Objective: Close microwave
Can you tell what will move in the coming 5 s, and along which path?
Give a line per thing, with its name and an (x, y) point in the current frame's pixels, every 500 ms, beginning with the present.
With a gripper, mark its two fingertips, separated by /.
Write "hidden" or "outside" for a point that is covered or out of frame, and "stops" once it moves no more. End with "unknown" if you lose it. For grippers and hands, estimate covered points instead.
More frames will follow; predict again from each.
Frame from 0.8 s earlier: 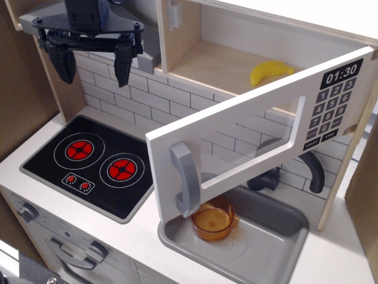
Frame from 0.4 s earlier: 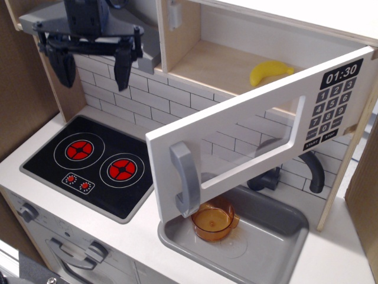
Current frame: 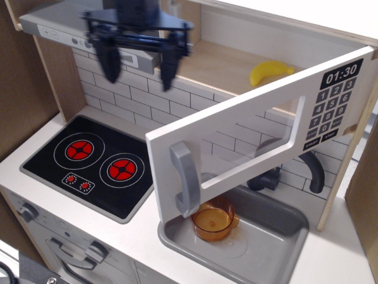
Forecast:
white toy microwave door: (262, 133) (262, 133) (262, 133) (259, 128) (252, 113) (252, 112) (252, 111) (251, 109) (250, 96) (252, 80) (256, 72)
black robot gripper: (112, 83)/(166, 91) (152, 72)/(206, 85) (186, 82)/(239, 104) (185, 88)/(235, 111) (168, 76)/(216, 99) (198, 74)/(259, 96) (216, 139)/(276, 153) (210, 166)/(267, 178) (190, 141)/(242, 153) (185, 114)/(231, 124) (189, 100)/(232, 109)

